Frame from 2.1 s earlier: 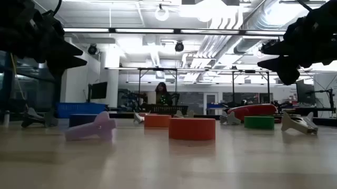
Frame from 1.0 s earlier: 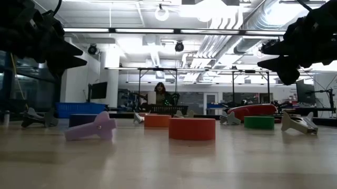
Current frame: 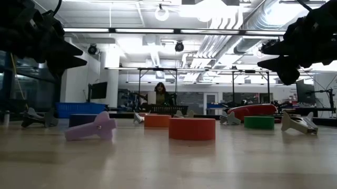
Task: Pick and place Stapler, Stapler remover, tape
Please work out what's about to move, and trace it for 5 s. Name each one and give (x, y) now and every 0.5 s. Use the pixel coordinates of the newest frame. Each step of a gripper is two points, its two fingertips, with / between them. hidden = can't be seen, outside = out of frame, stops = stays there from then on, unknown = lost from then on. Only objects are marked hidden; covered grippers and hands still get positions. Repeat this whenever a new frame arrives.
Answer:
robot's right gripper: (262, 55)/(258, 66) (262, 55)/(258, 66) (262, 55)/(258, 66) (262, 54)/(258, 66) (260, 44)/(257, 57) (259, 31)/(256, 39) (258, 58)/(253, 57) (256, 81)/(247, 78) (256, 103)/(243, 100) (255, 116)/(242, 114) (253, 119)/(242, 118)

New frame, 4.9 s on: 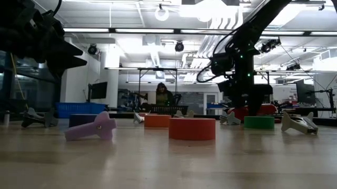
red stapler: (253, 113) (255, 113) (256, 113) (255, 111) (256, 101) (259, 94) (272, 76) (291, 51) (316, 22) (331, 2) hidden
robot's right gripper: (253, 119)/(242, 117) (257, 125)/(246, 123) (253, 126)/(246, 124) (248, 116)/(244, 115) (246, 97)/(244, 96) (252, 92)/(250, 93) (255, 70)/(253, 75) (278, 47)/(273, 54) (320, 18)/(307, 31) outside outside

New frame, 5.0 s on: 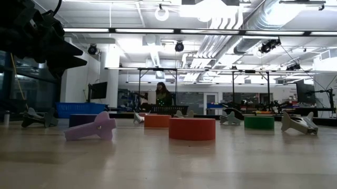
robot's right gripper: outside outside outside outside outside outside outside outside outside (314, 56)/(331, 68) (263, 82)/(284, 88)

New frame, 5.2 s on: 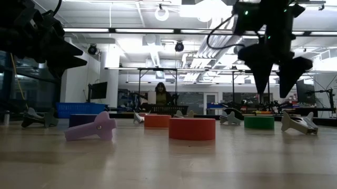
green tape roll: (259, 123) (262, 123) (264, 123) (266, 123) (257, 111) (247, 99) (227, 81) (197, 79) (185, 88) (177, 97) (176, 99)
robot's right gripper: (262, 95)/(283, 98) (263, 114)/(282, 113) (271, 128)/(289, 126) (275, 128)/(286, 127) (279, 128)/(282, 127) (270, 117)/(272, 117) (230, 84)/(231, 84) (198, 82)/(199, 82) (183, 92)/(184, 92) (180, 98)/(182, 99) (180, 98)/(183, 99)

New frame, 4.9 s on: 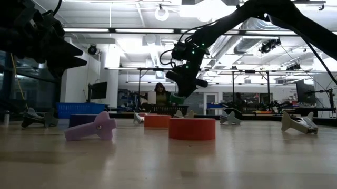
robot's right gripper: (181, 99)/(183, 99) (179, 98)/(181, 99) (176, 97)/(182, 99) (192, 84)/(196, 88) (215, 83)/(222, 86) (232, 86)/(243, 90) (218, 76)/(217, 82) (218, 79)/(204, 85) (212, 111)/(196, 111) (211, 113)/(194, 112) (214, 113)/(195, 112)

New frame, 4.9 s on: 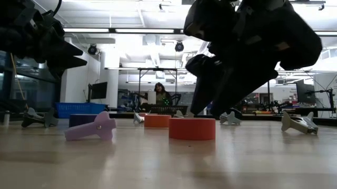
red tape roll: (192, 129) (192, 129) (193, 129) (197, 129) (209, 127) (194, 82) (179, 85) (182, 89) (181, 90) (176, 93) (175, 99)
robot's right gripper: (213, 113)/(195, 112) (197, 119)/(182, 116) (206, 131)/(195, 128) (210, 143)/(205, 141) (213, 128)/(210, 127) (198, 83)/(196, 84) (184, 85)/(182, 86) (185, 90)/(184, 90) (176, 85)/(176, 85) (170, 90)/(171, 91) (170, 99)/(172, 100)

